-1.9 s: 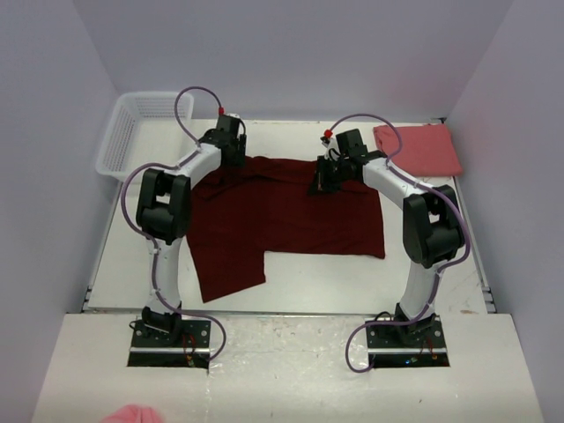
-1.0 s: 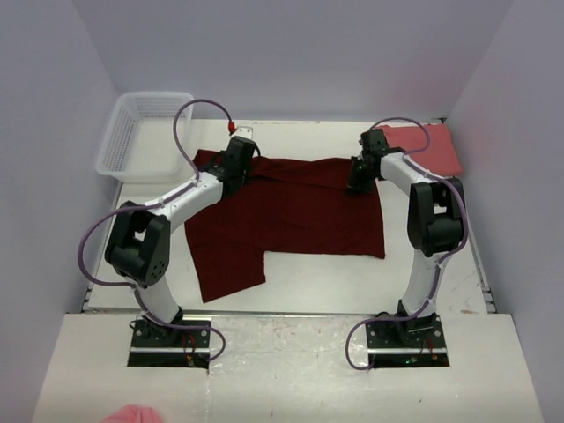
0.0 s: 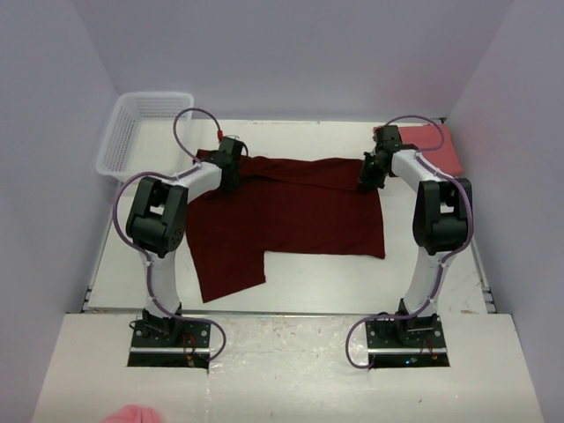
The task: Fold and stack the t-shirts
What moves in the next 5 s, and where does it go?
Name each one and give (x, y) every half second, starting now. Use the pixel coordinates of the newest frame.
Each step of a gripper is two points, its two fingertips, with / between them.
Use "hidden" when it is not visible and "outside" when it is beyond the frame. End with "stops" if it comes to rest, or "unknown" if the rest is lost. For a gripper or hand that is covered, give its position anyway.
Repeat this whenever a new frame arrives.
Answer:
robot's left gripper: (223, 185)/(229, 185) (226, 175)/(231, 175) (230, 174)/(230, 174) (233, 174)/(233, 174) (238, 174)/(238, 174) (238, 174)/(238, 174) (240, 173)/(240, 173) (240, 173)/(240, 173) (241, 176)/(241, 176) (249, 194)/(249, 194) (251, 195)/(251, 195)
robot's right gripper: (358, 189)/(358, 189) (358, 188)/(358, 188) (359, 188)/(359, 188) (370, 186)/(370, 186) (365, 187)/(369, 189) (364, 186)/(370, 189) (357, 195)/(364, 199) (362, 184)/(368, 190) (365, 185)/(371, 190) stops

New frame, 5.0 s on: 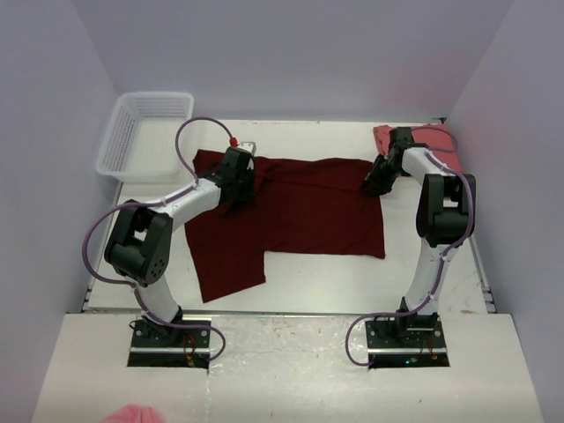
dark red t-shirt: (272, 215) (272, 215) (272, 215) (272, 215) (272, 215) (263, 209) (263, 209) (263, 209) (263, 209) (270, 217) (279, 226)
robot's left gripper: (251, 194)/(251, 194) (244, 207)/(247, 207) (246, 161)/(246, 161) (209, 156)/(209, 156) (208, 164)/(208, 164) (200, 156)/(200, 156) (211, 145)/(222, 144) (262, 159)/(262, 159) (258, 172)/(258, 172) (255, 187)/(255, 187) (239, 210)/(239, 210)
robot's right gripper: (362, 189)/(368, 194) (362, 187)/(369, 191) (346, 188)/(346, 188) (304, 205)/(304, 205) (291, 220)/(291, 220) (291, 232)/(291, 232) (294, 233)/(294, 233) (315, 235)/(315, 235) (322, 245)/(322, 245) (329, 255)/(329, 255) (343, 267)/(343, 267)

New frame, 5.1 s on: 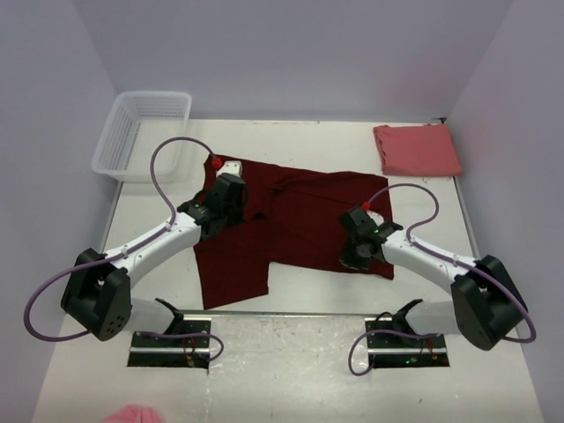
robot's left gripper: (236, 212)/(239, 212) (226, 216)/(229, 216) (224, 225)/(230, 224) (229, 216)/(229, 216) (219, 203)/(219, 203) (214, 221)/(216, 221) (206, 232)/(229, 229) (208, 202)/(225, 199) (205, 203)/(220, 200) (211, 196)/(225, 193) (214, 194)/(228, 191)
robot's right gripper: (344, 264)/(344, 264) (330, 229)/(338, 229) (326, 232)/(337, 231) (323, 234)/(333, 234) (321, 235)/(331, 235) (320, 236)/(330, 236) (289, 214)/(300, 213) (265, 208)/(274, 208) (256, 216)/(265, 215) stops

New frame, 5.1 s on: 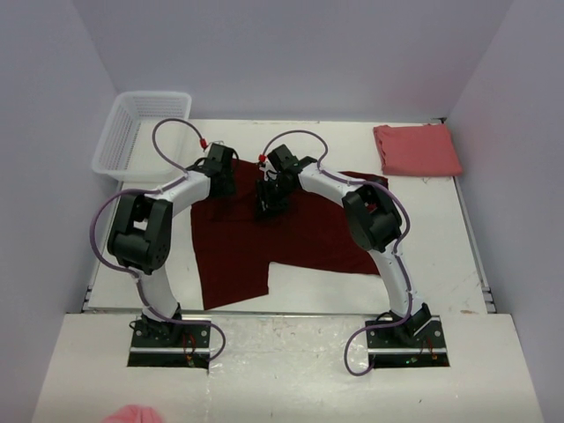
robot's left gripper: (215, 195)/(229, 192) (217, 197)/(231, 195) (214, 198)/(227, 195) (214, 199)/(227, 196) (213, 200)/(226, 197) (210, 183)/(222, 180) (239, 167)/(239, 167) (224, 165)/(224, 165) (216, 163)/(216, 163) (217, 165)/(218, 165) (269, 142)/(284, 145)
robot's right gripper: (256, 219)/(264, 219) (261, 218)/(261, 218) (267, 220)/(267, 220) (272, 228)/(272, 228) (268, 227)/(274, 227) (276, 204)/(285, 203) (314, 195)/(314, 195) (331, 190)/(331, 190) (354, 187)/(357, 188) (359, 193)/(365, 195) (374, 174)/(384, 178)

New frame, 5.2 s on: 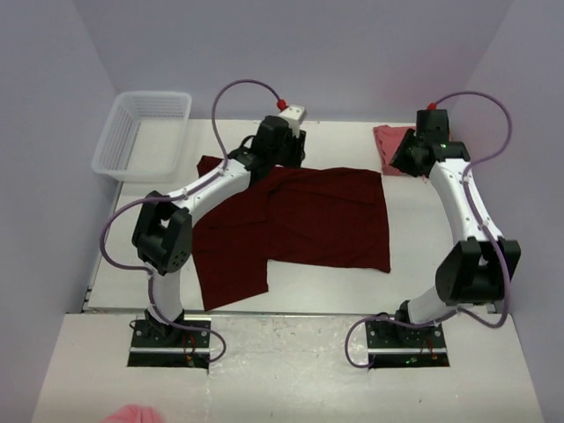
robot's left gripper: (294, 151)/(304, 154) (349, 192)/(358, 199) (371, 193)/(379, 203) (374, 197)/(378, 203) (368, 192)/(372, 198) (371, 196)/(374, 201) (371, 200)/(371, 200) (375, 208)/(375, 208) (383, 208)/(383, 208) (379, 208)/(383, 216) (360, 175)/(360, 175)
robot's right gripper: (392, 164)/(400, 167) (405, 162)/(405, 162) (400, 168)/(400, 168) (400, 173)/(400, 173) (399, 174)/(399, 174) (398, 176)/(398, 176) (395, 179)/(395, 179) (390, 181)/(390, 181) stops

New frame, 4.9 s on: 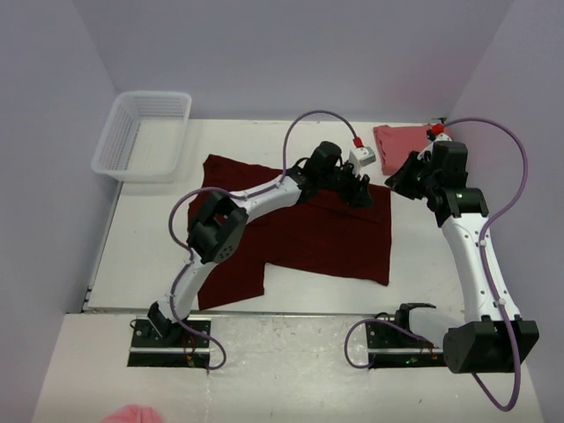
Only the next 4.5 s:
dark red t-shirt: (278, 228) (278, 228) (277, 226) (273, 217) (268, 206) stops
robot's left gripper: (367, 191)/(374, 201) (294, 169)/(294, 169) (268, 178)/(268, 178) (262, 168)/(262, 168) (260, 160)/(260, 160) (257, 163)/(257, 163) (262, 161)/(262, 161) (329, 183)/(329, 183) (331, 186)/(331, 186) (327, 180)/(327, 180)
robot's right gripper: (387, 180)/(387, 180) (357, 195)/(357, 195) (349, 211)/(349, 211) (351, 209)/(351, 209) (363, 223)/(366, 224) (364, 246)/(377, 249) (366, 249)/(374, 255) (364, 254)/(368, 262) stops

